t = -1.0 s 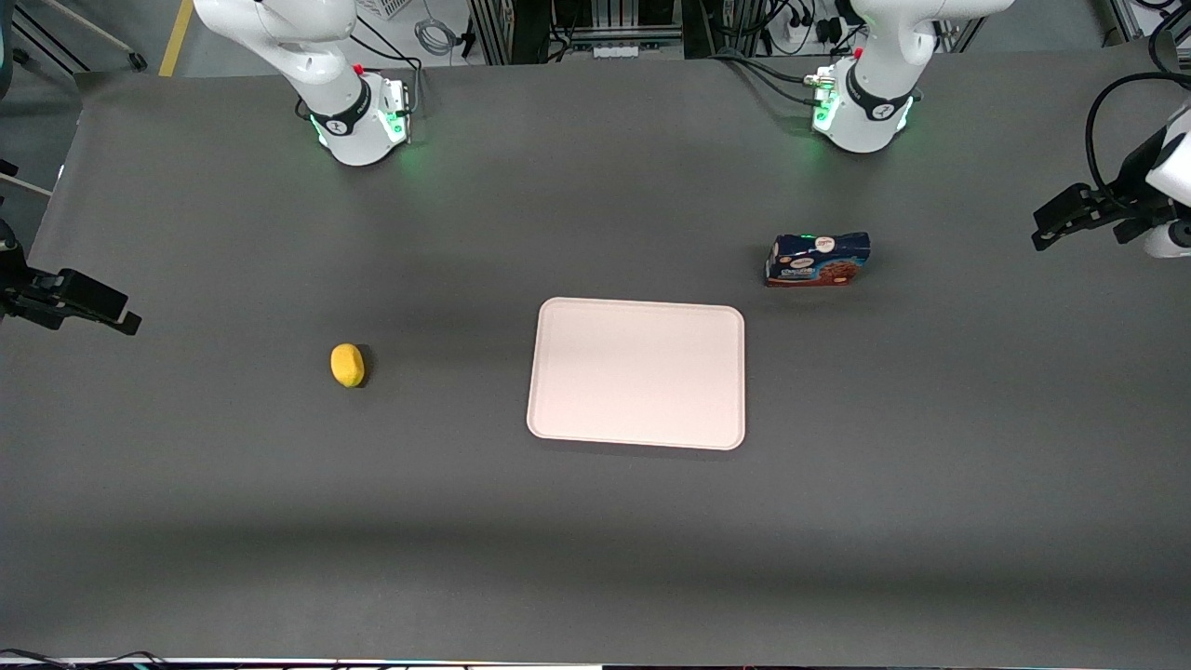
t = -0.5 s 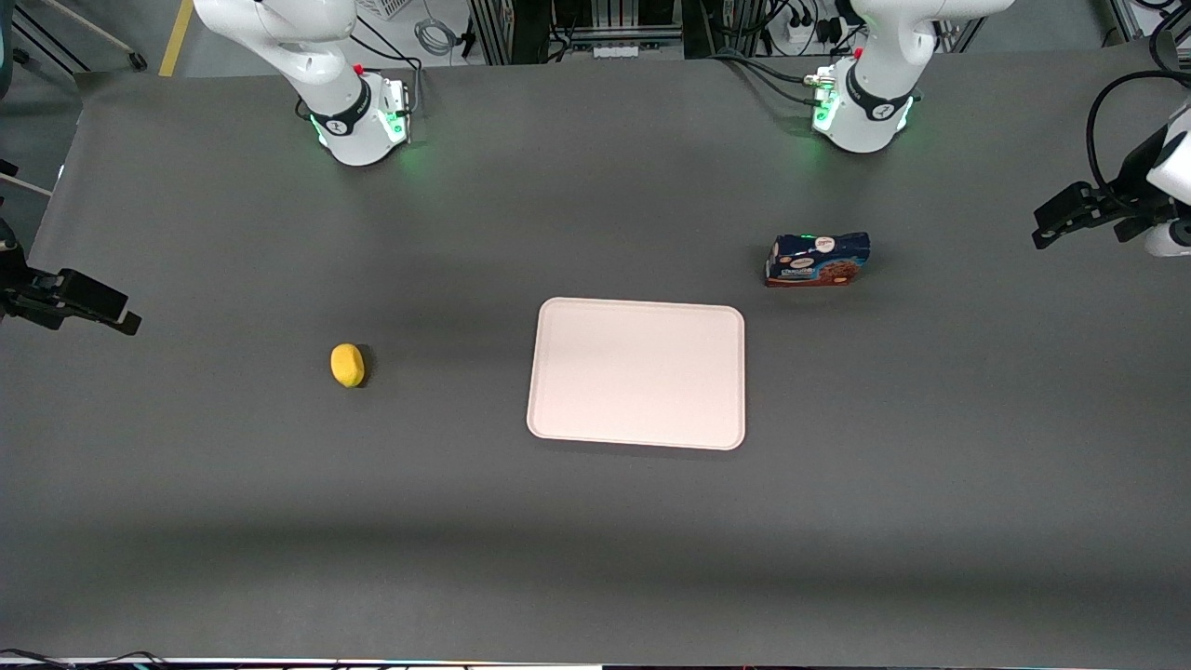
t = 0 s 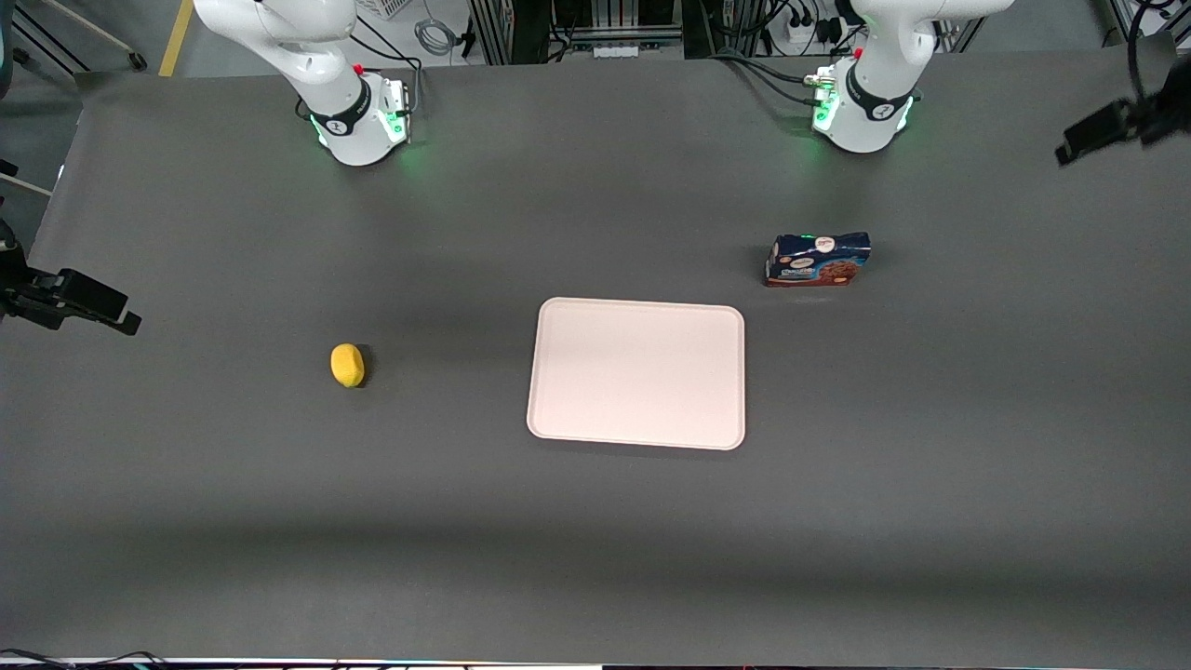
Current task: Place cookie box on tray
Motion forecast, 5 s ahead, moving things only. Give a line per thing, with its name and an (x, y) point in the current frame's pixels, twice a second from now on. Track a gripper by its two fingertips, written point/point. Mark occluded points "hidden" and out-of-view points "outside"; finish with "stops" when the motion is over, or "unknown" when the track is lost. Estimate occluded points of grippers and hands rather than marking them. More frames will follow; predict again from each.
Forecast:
blue cookie box: (817, 259) (817, 259) (817, 259) (817, 259) (817, 259) (817, 259) (817, 259) (819, 262) (828, 282) (821, 316) (783, 363)
right gripper: (1063, 164)/(1057, 151) (996, 114)/(985, 105) (912, 183)/(899, 175) (867, 229)/(858, 223) (849, 261)/(848, 246) (834, 272)/(836, 249) (828, 268)/(832, 248) (828, 266)/(834, 251) (832, 280)/(839, 265) (821, 311)/(831, 298) (767, 360)/(784, 351)

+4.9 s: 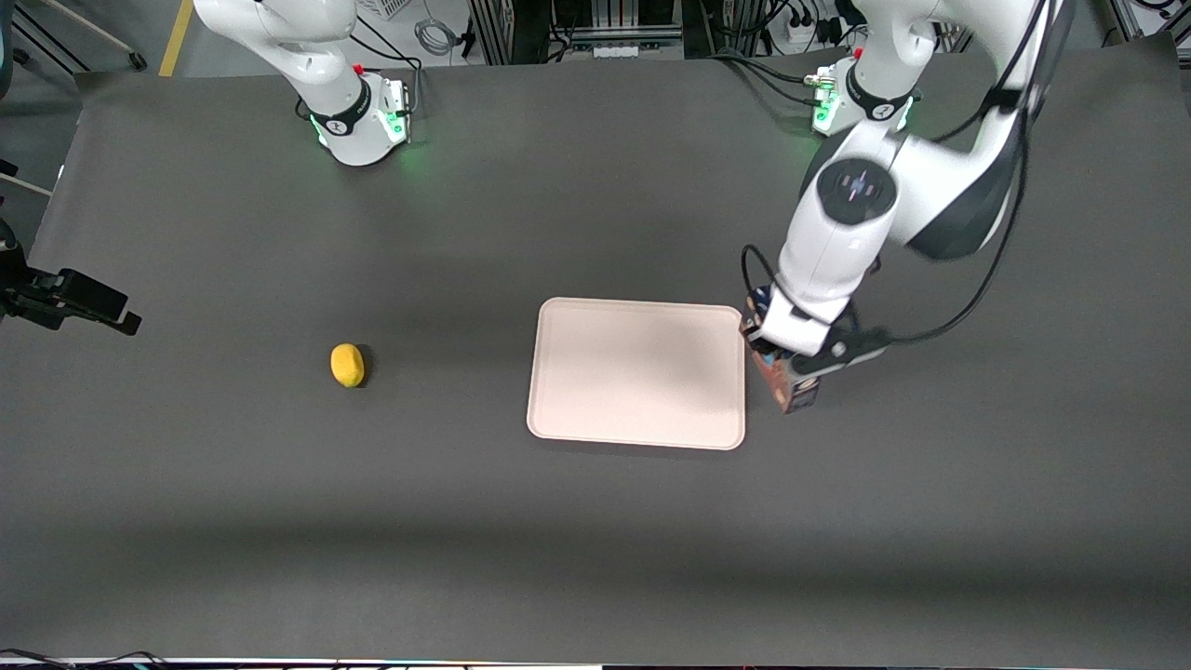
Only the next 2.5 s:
blue cookie box: (783, 363) hidden hidden hidden (715, 376) (715, 376)
right gripper: (776, 357)/(793, 348) (710, 374)/(734, 370) (704, 376)/(730, 372) (700, 372)/(738, 367) (813, 326)/(828, 317) (1022, 231)/(1018, 218)

